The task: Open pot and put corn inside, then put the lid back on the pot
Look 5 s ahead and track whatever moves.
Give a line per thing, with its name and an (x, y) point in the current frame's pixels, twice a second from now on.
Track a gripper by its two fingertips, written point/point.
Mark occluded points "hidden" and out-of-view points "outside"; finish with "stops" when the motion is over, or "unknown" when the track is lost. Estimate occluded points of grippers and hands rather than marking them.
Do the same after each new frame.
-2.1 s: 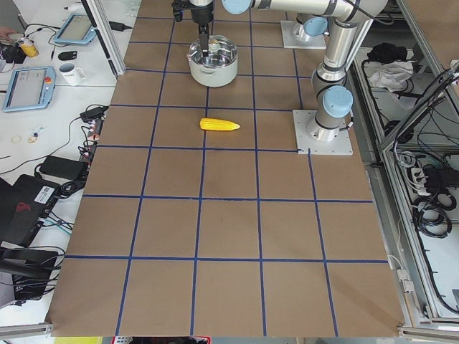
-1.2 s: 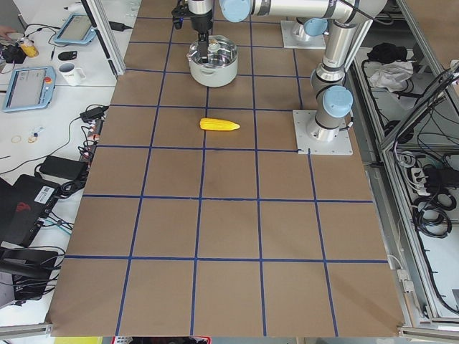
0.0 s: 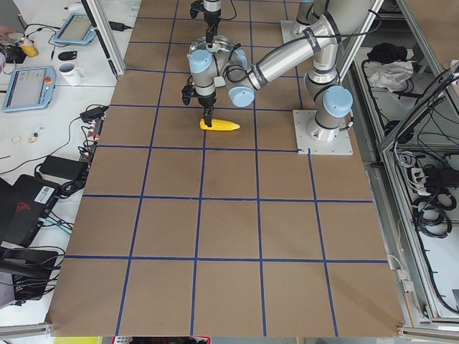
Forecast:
yellow corn cob: (219, 125) (219, 125) (219, 125) (219, 124) (219, 124) (217, 105) (215, 76) (212, 46) (213, 45) (213, 47) (213, 52)
glass pot lid: (212, 51) (212, 51) (212, 50) (216, 32) (221, 9) hidden hidden hidden hidden hidden hidden
robot's left gripper: (210, 125)/(211, 110) (209, 133)/(210, 118) (209, 133)/(210, 118) (210, 132)/(211, 118) (211, 129)/(211, 122) (210, 116)/(210, 111) (199, 79)/(199, 74) (203, 51)/(203, 46) (204, 49)/(203, 44) (206, 50)/(205, 45) (207, 53)/(207, 49)
robot's right gripper: (210, 46)/(214, 35) (212, 50)/(215, 40) (212, 49)/(215, 43) (213, 26)/(215, 20) outside outside outside stops

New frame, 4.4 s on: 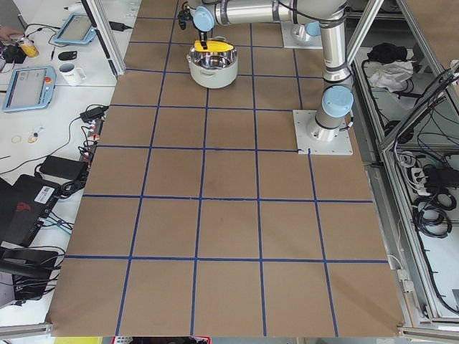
yellow corn cob: (213, 46) (213, 51) (213, 56) (212, 60) stops
robot's left gripper: (205, 49)/(205, 45) (207, 52)/(207, 48) (207, 54)/(207, 48) (205, 56)/(205, 45) (203, 52)/(202, 39) (194, 51)/(193, 36) (193, 61)/(193, 46) (205, 52)/(203, 37) stops
robot's right gripper: outside outside outside outside outside outside (220, 22)/(221, 16) (217, 39)/(219, 33) (215, 45)/(217, 39) (216, 47)/(218, 41) (217, 48)/(218, 42)

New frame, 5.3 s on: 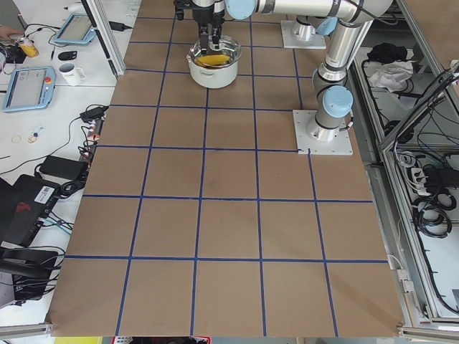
robot's right gripper: (217, 48)/(218, 42) (217, 49)/(218, 43) (216, 49)/(218, 43) (216, 49)/(218, 43) (215, 49)/(217, 43) (215, 49)/(217, 43) (214, 49)/(216, 43) (213, 50)/(215, 44) (211, 51)/(213, 45) (211, 48)/(213, 40) (219, 18)/(221, 7)

